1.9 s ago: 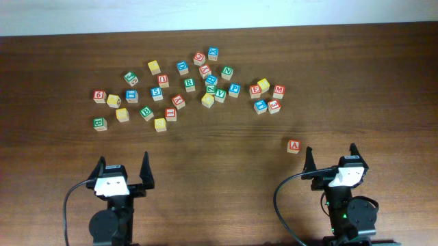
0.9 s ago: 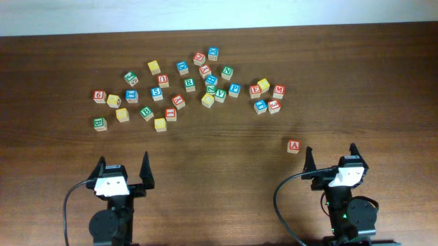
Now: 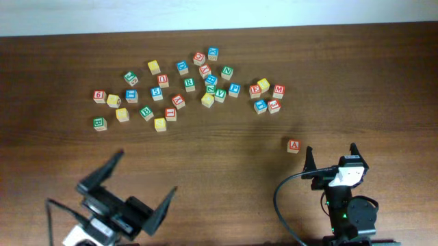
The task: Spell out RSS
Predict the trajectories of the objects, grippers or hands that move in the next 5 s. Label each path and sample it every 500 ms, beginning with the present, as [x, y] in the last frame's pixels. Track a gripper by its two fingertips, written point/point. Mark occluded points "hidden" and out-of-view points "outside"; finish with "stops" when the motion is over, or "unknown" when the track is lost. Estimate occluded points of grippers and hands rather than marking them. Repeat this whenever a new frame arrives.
robot's left gripper: [123, 150]/[169, 181] [126, 113]/[161, 114] [134, 132]/[164, 123] [117, 136]/[150, 121] [84, 154]/[112, 128] [120, 142]/[154, 129] [81, 168]/[111, 142] [83, 174]/[114, 148] stops
robot's right gripper: [309, 147]/[345, 146] [309, 147]/[345, 146] [309, 147]/[345, 146] [309, 147]/[345, 146] [309, 147]/[345, 146] [309, 147]/[345, 146] [309, 147]/[345, 146] [300, 177]/[323, 144] [246, 106]/[254, 81] [172, 96]/[191, 76] [168, 69]/[191, 60]

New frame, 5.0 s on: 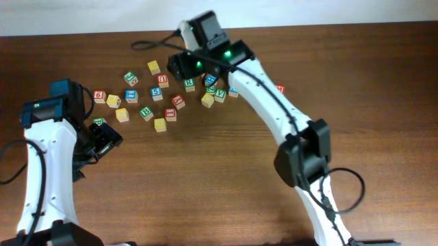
green R block: [190, 85] hidden hidden hidden hidden hidden hidden hidden [190, 148] stops
robot's right gripper: [168, 69]/[191, 60] [177, 81]/[197, 78] [182, 84]/[195, 82] [184, 76]/[193, 75] [176, 82]/[194, 78] [182, 85]/[191, 84] [183, 84]/[190, 83] [205, 98]/[213, 97] [189, 139]/[197, 138] [182, 147]/[191, 146] [180, 146]/[189, 145]

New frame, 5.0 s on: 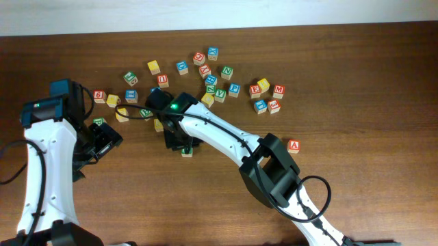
green R block: [187, 150] [189, 151] [192, 150] [194, 150] [200, 148] stops
robot's left gripper: [85, 175]/[115, 149] [85, 175]/[115, 149] [85, 175]/[115, 149] [85, 175]/[115, 149] [85, 175]/[115, 149] [85, 175]/[115, 149] [85, 175]/[115, 149] [85, 175]/[115, 149] [86, 170]/[115, 144] [146, 133]/[178, 129] [152, 125]/[167, 124]
robot's right gripper: [180, 146]/[189, 145] [183, 145]/[191, 144] [184, 149]/[199, 147] [188, 150]/[198, 149] [195, 147]/[203, 146] [195, 145]/[203, 144] [195, 145]/[204, 145] [194, 132]/[218, 133] [369, 77]/[407, 95] [374, 78]/[412, 97] [374, 78]/[412, 97]

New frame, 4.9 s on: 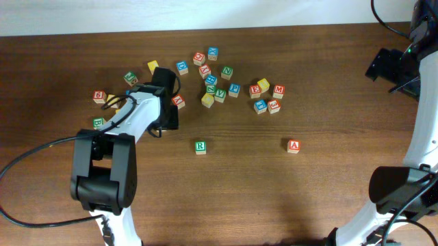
yellow S block: [160, 125] [162, 125] hidden hidden hidden [218, 147] stops
yellow S block: [123, 115] hidden hidden hidden [123, 115] [123, 115] [123, 115] [123, 115] [123, 115] [127, 116] [131, 108]
robot's left gripper: [153, 126]/[171, 125] [156, 125]/[164, 124] [204, 128]/[210, 127] [217, 141]/[223, 141] [213, 146]/[221, 146] [214, 139]/[228, 138] [123, 104]/[146, 95] [108, 112]/[128, 106] [113, 109]/[130, 104] [119, 113]/[129, 110] [126, 113]/[133, 111]

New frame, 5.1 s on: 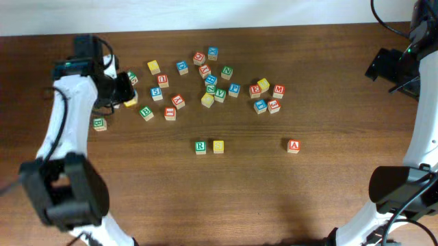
yellow S block: [131, 99] [246, 144] [238, 156] [238, 156] hidden hidden hidden [231, 145] stops
robot's left gripper: [124, 100]/[132, 97] [240, 137]/[248, 137] [233, 152]/[243, 152] [232, 141]/[246, 141] [233, 156]/[247, 157] [234, 155]/[245, 156] [232, 154]/[241, 155] [226, 141]/[235, 141] [226, 119]/[243, 118] [105, 113]/[130, 105] [122, 150]/[141, 141]
robot's right gripper: [374, 78]/[412, 97] [374, 78]/[412, 97] [374, 78]/[412, 97] [374, 78]/[412, 97] [374, 78]/[412, 97] [374, 78]/[412, 97] [374, 78]/[412, 97] [374, 78]/[412, 97] [374, 78]/[412, 97] [374, 78]/[412, 97] [301, 95]/[332, 109]

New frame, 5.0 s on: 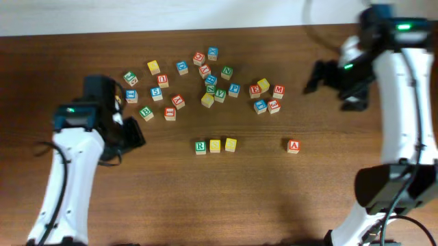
green R block: [201, 148] [201, 148] [205, 150] [206, 151] [206, 152] hidden hidden hidden hidden [209, 148] [211, 145]
robot's left gripper: [122, 150]/[141, 141] [171, 154]/[176, 152] [197, 145]/[201, 144] [196, 146]/[196, 146] [199, 158]/[199, 158] [205, 173]/[205, 173] [211, 161]/[211, 161] [215, 165]/[215, 165] [212, 159]/[212, 159] [190, 150]/[190, 150] [204, 145]/[204, 145]
robot's right gripper: [301, 95]/[332, 109] [254, 147]/[254, 148] [242, 152]/[242, 152] [242, 152]/[242, 152] [242, 152]/[242, 152] [242, 152]/[242, 152] [242, 153]/[243, 153] [242, 153]/[243, 153] [242, 153]/[243, 154] [238, 145]/[239, 145] [240, 150]/[240, 150]

